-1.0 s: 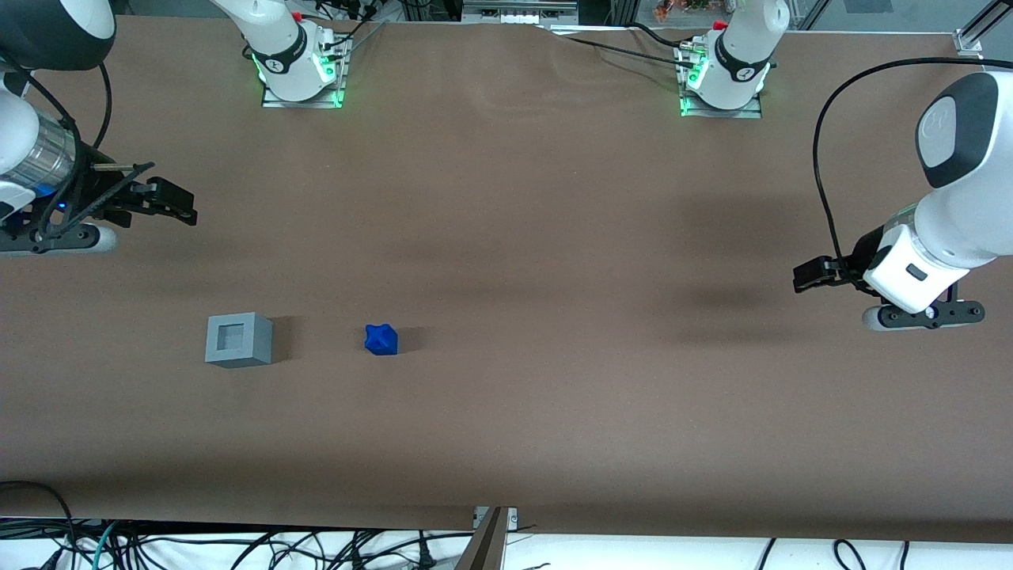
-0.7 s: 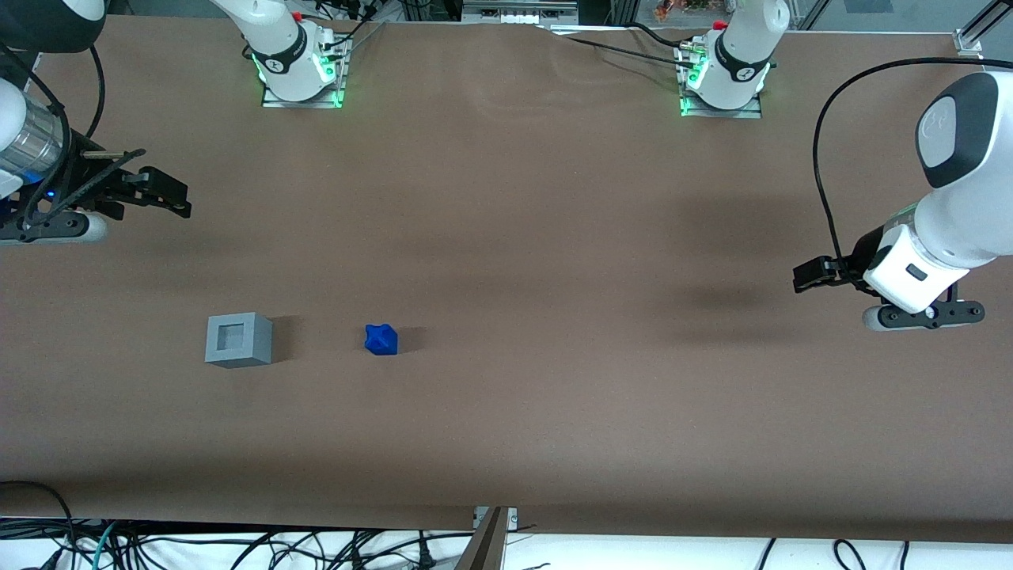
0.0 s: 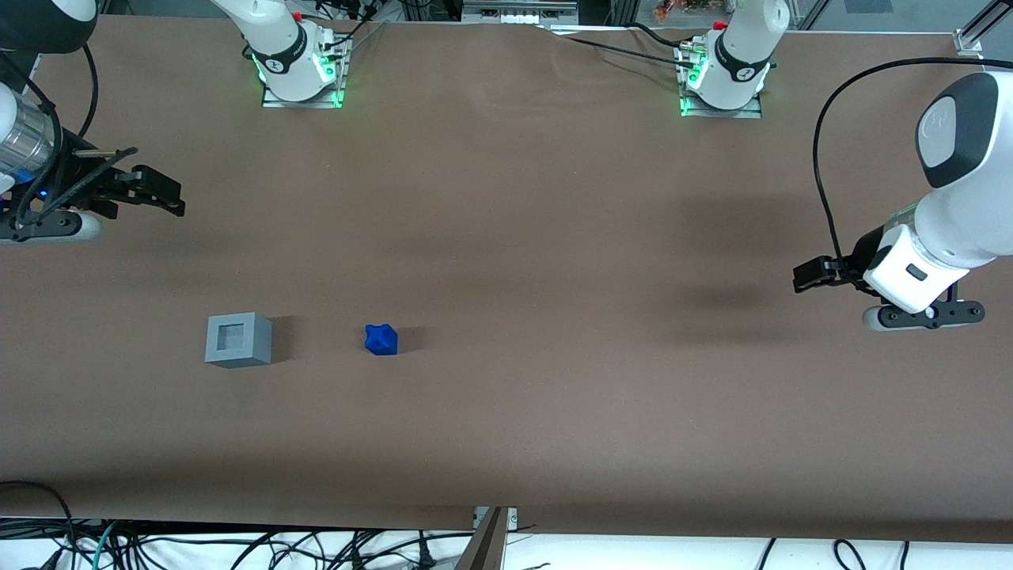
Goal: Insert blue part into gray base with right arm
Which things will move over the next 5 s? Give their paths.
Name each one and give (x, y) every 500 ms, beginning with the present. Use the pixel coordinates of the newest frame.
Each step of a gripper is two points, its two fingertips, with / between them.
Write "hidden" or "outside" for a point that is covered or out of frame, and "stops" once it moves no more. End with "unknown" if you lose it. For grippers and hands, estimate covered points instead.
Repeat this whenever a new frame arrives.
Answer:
blue part: (381, 339) (381, 339) (381, 339) (381, 339) (381, 339) (381, 339) (375, 339) (362, 339) (349, 339) (277, 332) (221, 325)
gripper: (118, 213)/(179, 210) (117, 213)/(178, 210) (117, 213)/(178, 209) (167, 242)/(225, 237) (307, 311)/(355, 315) (358, 333)/(401, 337) (361, 336)/(403, 340) (366, 338)/(400, 342) (358, 340)/(381, 341) (235, 333)/(260, 328) (200, 327)/(225, 319)

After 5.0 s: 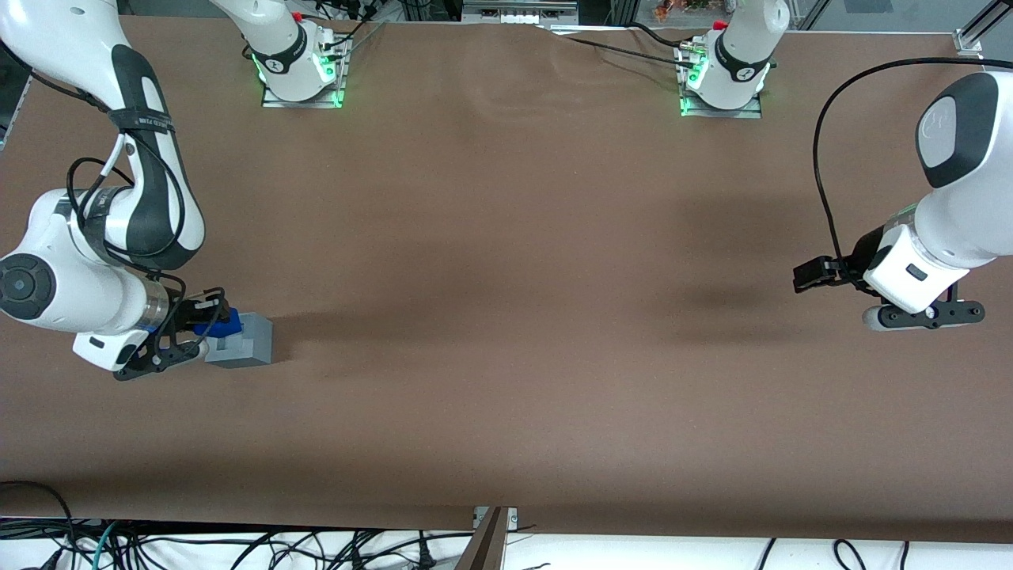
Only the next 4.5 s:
gripper: (201, 327)/(226, 319) (196, 331)/(220, 324) (199, 330)/(223, 326) (201, 331)/(225, 327) (206, 335)/(230, 331) (208, 342)/(232, 338) (208, 346)/(232, 343) (182, 349)/(230, 342) (116, 280)/(174, 273) (113, 220)/(171, 212)

